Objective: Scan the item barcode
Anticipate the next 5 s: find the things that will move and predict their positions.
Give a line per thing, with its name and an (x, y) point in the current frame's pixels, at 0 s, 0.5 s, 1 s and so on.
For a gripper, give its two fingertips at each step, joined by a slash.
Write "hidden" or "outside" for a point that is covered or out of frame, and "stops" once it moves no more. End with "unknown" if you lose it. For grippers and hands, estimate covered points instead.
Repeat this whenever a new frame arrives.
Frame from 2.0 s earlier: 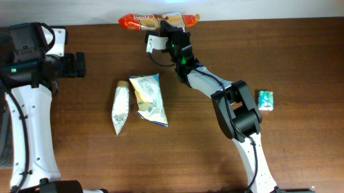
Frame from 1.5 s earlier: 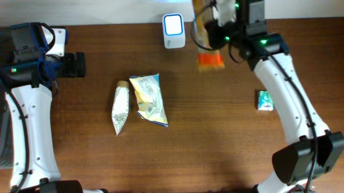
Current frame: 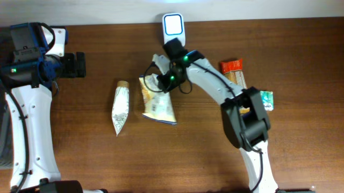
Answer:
pale yellow snack bag: (157, 100) (175, 98) (182, 101) (181, 103) (178, 105) (172, 87) (187, 53) (196, 32) (192, 20) (188, 9) (198, 8)
robot's right gripper: (161, 88)/(161, 87) (191, 70)/(210, 57) (192, 98)/(199, 91) (209, 70)/(229, 64) (185, 107)/(201, 101) (182, 96)/(182, 96) (200, 61)/(200, 61) (205, 1)/(205, 1) (189, 11)/(189, 11) (189, 10)/(189, 10) (193, 13)/(193, 13)

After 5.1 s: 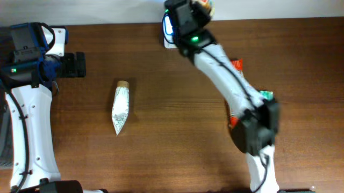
pale yellow snack bag: (200, 8) (236, 101) (243, 100) (251, 100) (257, 99) stops
white tube with gold cap: (121, 107) (121, 107) (121, 107) (121, 107) (128, 108) (155, 111) (160, 109) (165, 94) (181, 68) (196, 41) (194, 29)
robot's right gripper: (203, 8)/(203, 8) (244, 98)/(245, 98) (268, 81)/(292, 86) (133, 77)/(156, 72) (112, 102)/(131, 94) (149, 105)/(157, 102) (159, 117)/(171, 113) (172, 90)/(172, 90) (194, 63)/(194, 63) (199, 56)/(199, 56) (193, 25)/(193, 25)

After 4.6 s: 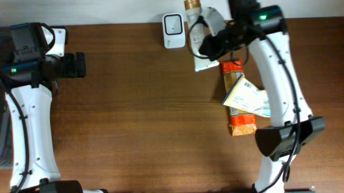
white tube with gold cap: (199, 35) (193, 27) (187, 19) (184, 23) (214, 65) (221, 96) (221, 101) stops
robot's left gripper: (49, 61)/(82, 61) (49, 61)/(82, 62) (49, 61)/(82, 62) (49, 61)/(82, 61) (49, 61)/(82, 61) (49, 61)/(82, 62) (49, 61)/(82, 62) (49, 61)/(82, 61) (49, 61)/(82, 62) (49, 61)/(82, 62) (61, 67)/(97, 72)
robot's right gripper: (200, 51)/(201, 51) (195, 24)/(195, 24) (196, 28)/(196, 28) (191, 33)/(191, 33) (223, 70)/(223, 70) (215, 103)/(229, 102) (226, 61)/(259, 48) (248, 59)/(285, 50) (234, 120)/(262, 114) stops

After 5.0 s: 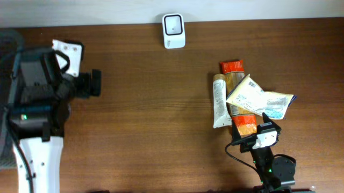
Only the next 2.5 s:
robot's left gripper: (61, 67)/(97, 72) (86, 117)/(116, 122) stops

